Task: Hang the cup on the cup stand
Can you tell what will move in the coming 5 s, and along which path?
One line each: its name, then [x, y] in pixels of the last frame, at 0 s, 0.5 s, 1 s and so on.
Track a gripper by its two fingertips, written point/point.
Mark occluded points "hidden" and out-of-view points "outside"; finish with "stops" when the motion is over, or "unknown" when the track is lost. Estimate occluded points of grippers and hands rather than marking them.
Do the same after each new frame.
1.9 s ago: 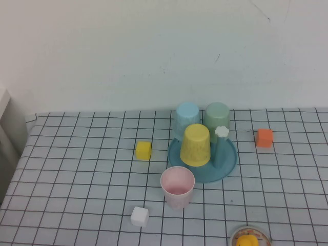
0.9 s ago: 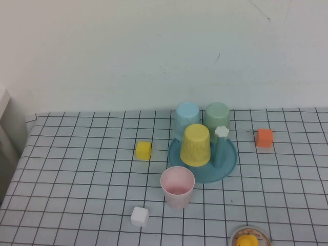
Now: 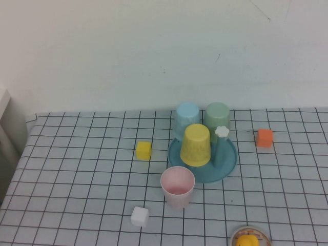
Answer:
pink cup: [177, 187] [177, 187] [177, 187] [177, 187] [177, 187] [177, 187] [166, 182] [127, 147] [73, 142] [30, 170] [22, 177]
robot's left gripper: outside outside outside outside outside outside outside [2, 207]/[12, 202] [15, 181]/outside [24, 183]/outside [12, 176]/outside
robot's right gripper: outside outside outside outside [228, 217]/[232, 212] [178, 184]/[196, 181] [181, 190]/[187, 189] [149, 177]/[150, 176] [96, 101]/[96, 99] [41, 139]/[42, 137] [41, 150]/[42, 148]

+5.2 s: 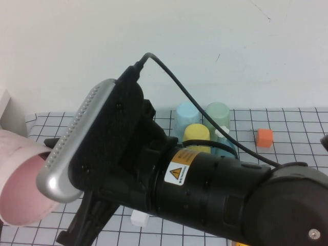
pink cup: [22, 177] [21, 185] [22, 201] [25, 195] [49, 143] [135, 96] [217, 102] [233, 111] [233, 117] [230, 124] [226, 132]
robot's left gripper: [9, 175]/outside [7, 174]/outside [10, 177]/outside [7, 172]/outside [23, 97]/[38, 79] [131, 46]/[155, 58] [242, 72]/[263, 94] [248, 84]/[268, 97] [241, 90]/[261, 102] [237, 106]/[257, 117] [236, 107]/[258, 121]
robot's right gripper: [40, 154]/[42, 151] [41, 155]/[43, 153] [39, 169]/[40, 167] [31, 222]/[49, 179] outside/[189, 225] outside outside outside outside stops

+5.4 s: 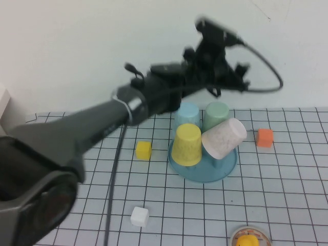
robot's left gripper: [228, 51]/[249, 61] outside outside [59, 66]/[59, 66] [112, 142]/[112, 142] [113, 143]/[113, 143] [115, 144]/[115, 144] [116, 144]/[116, 144] [96, 137]/[96, 137] [72, 126]/[72, 126] [61, 129]/[61, 129]
robot's right gripper: outside outside [286, 158]/[286, 158] [269, 141]/[269, 141] [235, 127]/[235, 127] [222, 138]/[222, 138] [232, 120]/[232, 120] [234, 123]/[234, 123] [245, 99]/[245, 99] [261, 95]/[261, 95] outside

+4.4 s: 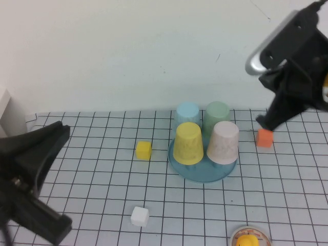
robot's left gripper: [66, 126]/[66, 126] [64, 127]/[64, 127] [72, 195]/[72, 195] [37, 185]/[38, 185] outside outside outside outside outside stops
robot's right gripper: [263, 80]/[263, 80] [261, 224]/[261, 224] outside outside stops

